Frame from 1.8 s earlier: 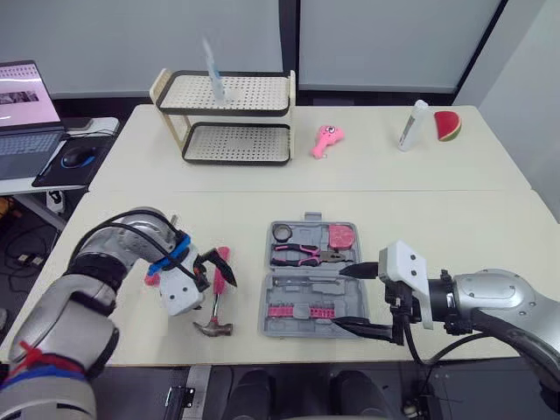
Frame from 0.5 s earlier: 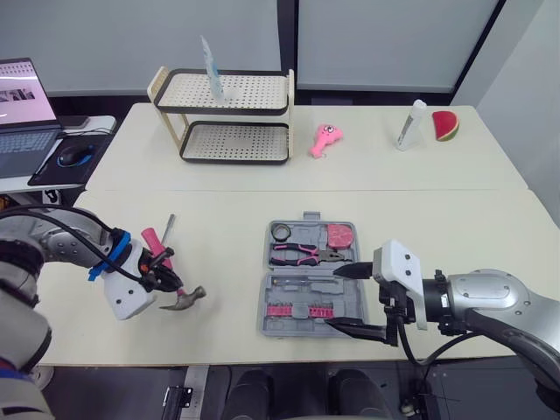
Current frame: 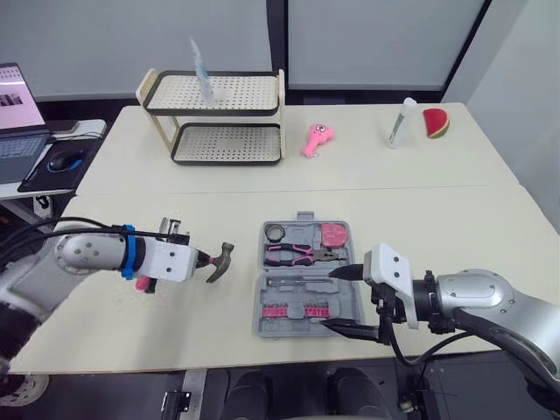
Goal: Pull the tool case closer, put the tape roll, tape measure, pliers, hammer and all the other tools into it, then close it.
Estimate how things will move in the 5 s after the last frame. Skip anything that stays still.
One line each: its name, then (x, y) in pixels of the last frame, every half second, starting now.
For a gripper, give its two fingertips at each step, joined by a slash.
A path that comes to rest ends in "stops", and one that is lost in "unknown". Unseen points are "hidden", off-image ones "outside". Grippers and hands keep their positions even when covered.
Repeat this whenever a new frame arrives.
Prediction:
pink-handled hammer: (187, 261) (186, 296) (200, 285) (214, 273) (217, 271) (217, 271) (217, 271) (209, 277) (203, 280) stops
left gripper: (213, 258)/(212, 262) (206, 276)/(208, 280) (215, 265)/(220, 268) (225, 254)/(232, 255) (212, 244)/(239, 253) (215, 241)/(242, 255) (221, 249)/(235, 255) (216, 249)/(221, 251) (214, 243)/(218, 247) (206, 246)/(221, 257) (201, 254)/(224, 267)
right gripper: (328, 275)/(320, 322) (323, 271)/(315, 318) (322, 265)/(314, 311) (321, 259)/(313, 304) (320, 255)/(312, 298) (322, 247)/(309, 288) (323, 244)/(309, 286) (330, 245)/(315, 286) (342, 248)/(329, 291) (338, 250)/(326, 294) (328, 251)/(317, 294)

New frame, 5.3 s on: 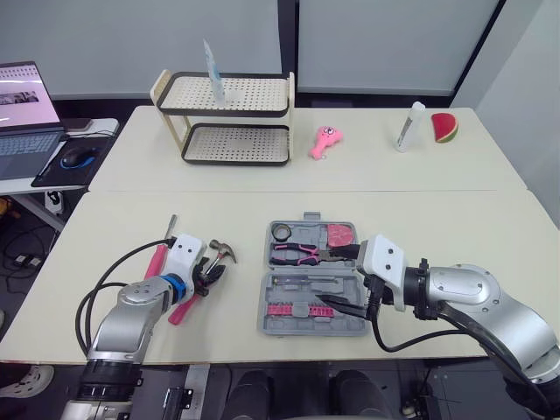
pink-handled hammer: (203, 280) (202, 286) (225, 261) (300, 292) (318, 298) stops
left gripper: (208, 257)/(225, 265) (213, 264)/(220, 268) (244, 245)/(248, 251) (322, 286)/(324, 293) (336, 295)/(338, 301) (338, 293)/(339, 299) (336, 286)/(339, 298) (331, 271)/(336, 299) (325, 287)/(327, 295) (320, 285)/(321, 289) (295, 258)/(296, 262)
right gripper: (327, 251)/(317, 295) (329, 249)/(318, 293) (347, 252)/(337, 296) (386, 273)/(377, 319) (391, 282)/(383, 327) (391, 281)/(383, 325) (390, 279)/(381, 323) (388, 275)/(378, 318) (386, 271)/(375, 315) (385, 271)/(374, 313) (387, 264)/(375, 307)

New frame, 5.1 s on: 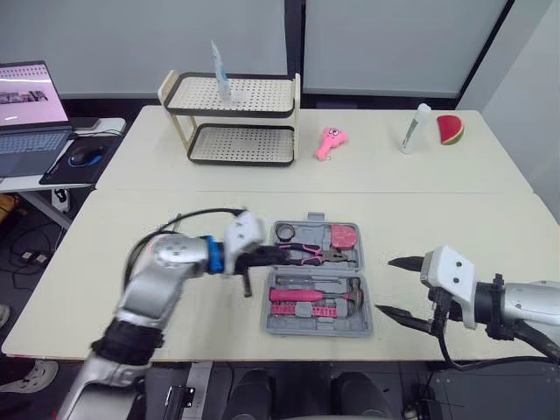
pink-handled screwdriver: (162, 254) (162, 254) (162, 254) (162, 254) (162, 254) (164, 255) (167, 255) (171, 272) (251, 304) (288, 315) (309, 320)
left gripper: (290, 252)/(291, 256) (133, 280)/(153, 279) (94, 297)/(126, 294) (89, 301)/(127, 298) (121, 260)/(157, 258) (145, 247)/(170, 247) (166, 245)/(177, 246) (177, 258)/(187, 263) (254, 295)/(260, 308) (292, 308)/(296, 322) (316, 314)/(319, 327)
right gripper: (388, 262)/(375, 305) (443, 263)/(419, 293) (428, 253)/(405, 284) (378, 237)/(366, 277) (356, 247)/(348, 290) (353, 252)/(345, 295) (352, 254)/(342, 297) (367, 255)/(357, 297) (393, 275)/(384, 318) (400, 281)/(391, 325) (402, 283)/(392, 327)

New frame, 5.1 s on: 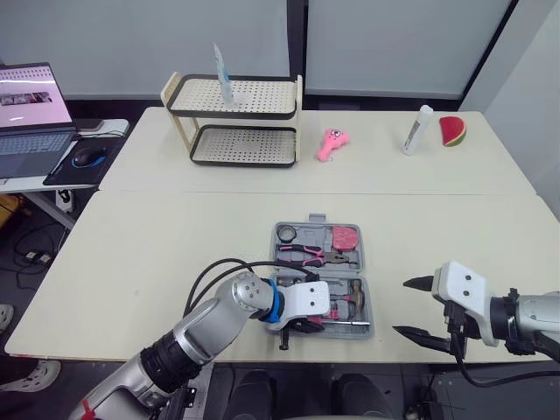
left gripper: (322, 316)/(325, 328) (329, 307)/(332, 332) (324, 298)/(329, 330) (318, 302)/(325, 328) (313, 308)/(319, 333) (314, 313)/(317, 327) (315, 315)/(317, 321) (313, 316)/(315, 323) (311, 317)/(315, 328) (310, 317)/(314, 333) (306, 316)/(309, 333)
right gripper: (403, 283)/(393, 327) (403, 284)/(392, 327) (401, 283)/(391, 326) (400, 281)/(390, 324) (398, 281)/(387, 324) (395, 280)/(385, 322) (395, 278)/(384, 320) (395, 278)/(384, 320) stops

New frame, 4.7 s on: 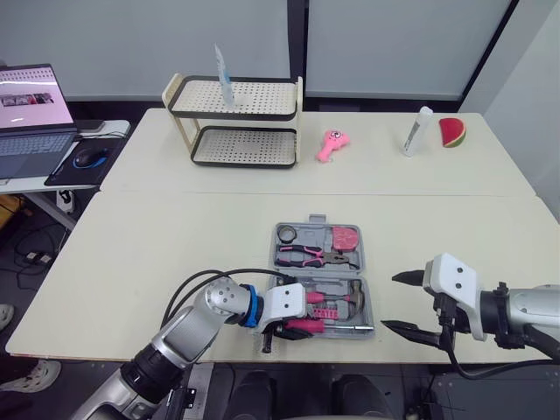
pink-handled screwdriver: (316, 325) (309, 322) (303, 319) (304, 320) (305, 321) (307, 324) stops
left gripper: (310, 318)/(313, 335) (304, 315)/(306, 332) (297, 313)/(299, 328) (299, 314)/(300, 328) (300, 315)/(301, 329) (303, 304)/(305, 338) (299, 300)/(301, 332) (303, 312)/(304, 324) (300, 307)/(301, 312) (264, 261)/(265, 265) (267, 269)/(268, 272)
right gripper: (391, 278)/(381, 321) (390, 278)/(380, 321) (389, 278)/(379, 321) (388, 284)/(380, 329) (386, 289)/(382, 337) (386, 292)/(382, 341) (385, 291)/(382, 340) (386, 289)/(381, 338) (388, 283)/(380, 327) (388, 260)/(379, 286) (376, 271)/(372, 278)

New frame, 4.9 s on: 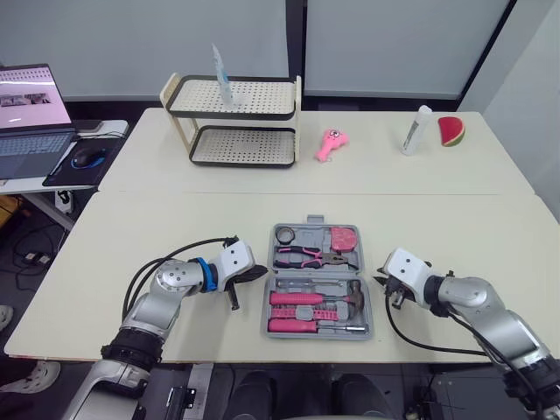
pink-handled hammer: (318, 296) (318, 304) (318, 312) (318, 319) stops
pink-handled screwdriver: (309, 326) (310, 335) (310, 344) (311, 351) stops
grey tool case: (317, 280) (317, 287) (318, 294) (318, 300) stops
black tape roll: (285, 234) (284, 240) (283, 246) stops
pink tape measure: (343, 237) (343, 243) (342, 248) stops
pink and black pliers: (311, 256) (310, 263) (310, 270) stops
left gripper: (266, 268)/(268, 270) (269, 276)/(271, 278) (272, 284)/(274, 287) (274, 291)/(276, 293) (273, 288)/(275, 291) (277, 293)/(278, 296) (286, 307)/(288, 311) (295, 322)/(297, 326) (304, 331)/(306, 335) stops
right gripper: (377, 270)/(374, 277) (370, 276)/(367, 282) (364, 282)/(361, 286) (361, 288)/(358, 291) (360, 287)/(357, 290) (363, 287)/(360, 290) (370, 288)/(368, 291) (378, 289)/(375, 292) (381, 282)/(377, 286) (371, 251)/(364, 257) (353, 248)/(351, 251)

